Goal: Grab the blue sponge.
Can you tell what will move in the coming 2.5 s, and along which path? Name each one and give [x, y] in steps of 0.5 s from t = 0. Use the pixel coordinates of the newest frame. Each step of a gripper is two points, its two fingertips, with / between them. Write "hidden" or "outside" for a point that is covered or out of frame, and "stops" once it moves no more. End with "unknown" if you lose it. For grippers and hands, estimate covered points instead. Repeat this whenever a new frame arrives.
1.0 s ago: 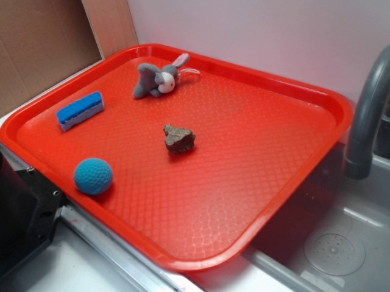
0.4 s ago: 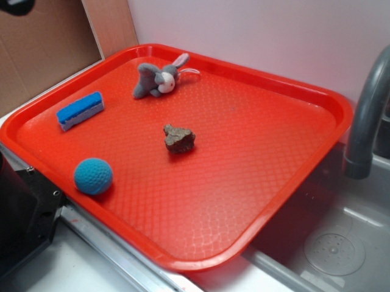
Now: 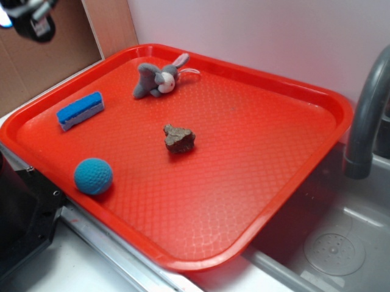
blue sponge: [80, 111] [80, 111] [80, 111] [81, 112] [81, 113] [62, 97]
robot's right gripper: [13, 23]/[46, 33] [53, 65]/[77, 76] [69, 89]/[91, 104] [82, 104]/[103, 121] [88, 106]/[104, 118] [72, 84]/[89, 93]

